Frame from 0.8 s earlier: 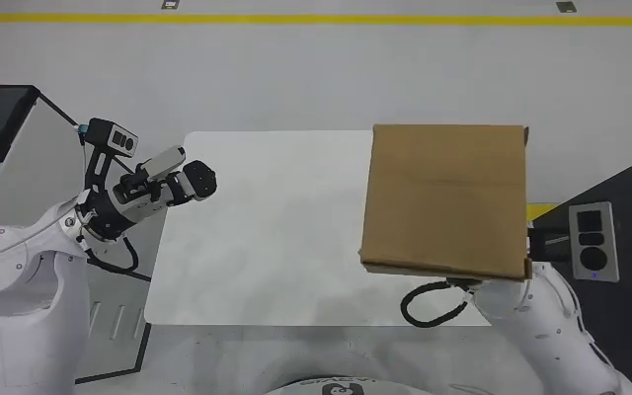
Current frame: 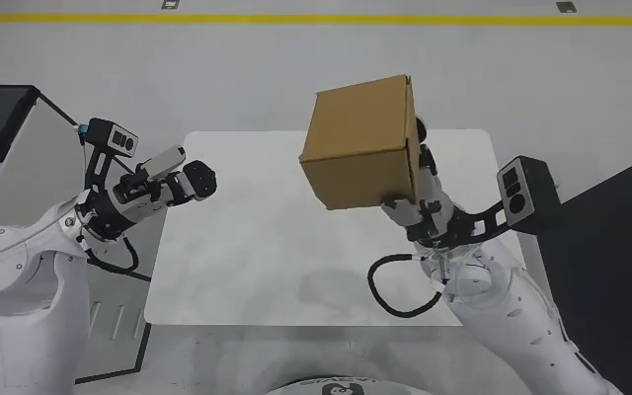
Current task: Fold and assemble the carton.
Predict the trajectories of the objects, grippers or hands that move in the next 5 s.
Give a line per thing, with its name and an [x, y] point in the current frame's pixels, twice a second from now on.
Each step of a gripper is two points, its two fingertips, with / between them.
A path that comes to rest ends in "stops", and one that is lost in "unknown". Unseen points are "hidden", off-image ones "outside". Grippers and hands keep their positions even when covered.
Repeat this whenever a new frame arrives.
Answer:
brown cardboard carton: [360, 144] [349, 147] [352, 158] [353, 160] [360, 177] [361, 186] [358, 197] [358, 208] [365, 219] [373, 221] [370, 226]
robot's right gripper: [386, 198]/[384, 119] [366, 201]/[371, 123] [345, 194]/[371, 140] [352, 194]/[379, 143] [356, 202]/[383, 165] [354, 204]/[381, 170] [345, 219]/[371, 194] [353, 223]/[382, 198] [355, 237]/[385, 213] [361, 233]/[393, 217] [358, 237]/[389, 223]

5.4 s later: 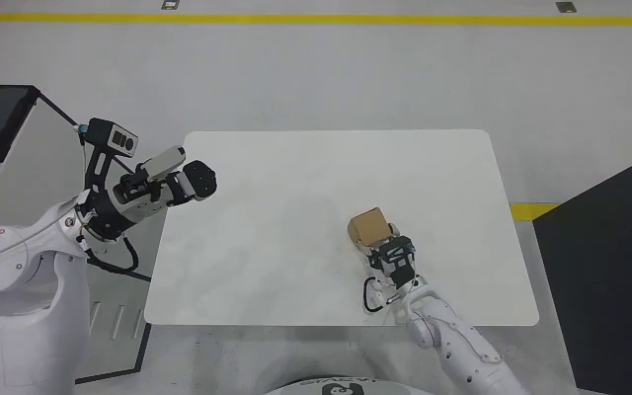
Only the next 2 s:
robot's right gripper: [357, 241]/[388, 226] [355, 247]/[402, 223] [404, 236]/[457, 212] [443, 221]/[505, 206] [443, 221]/[505, 206]

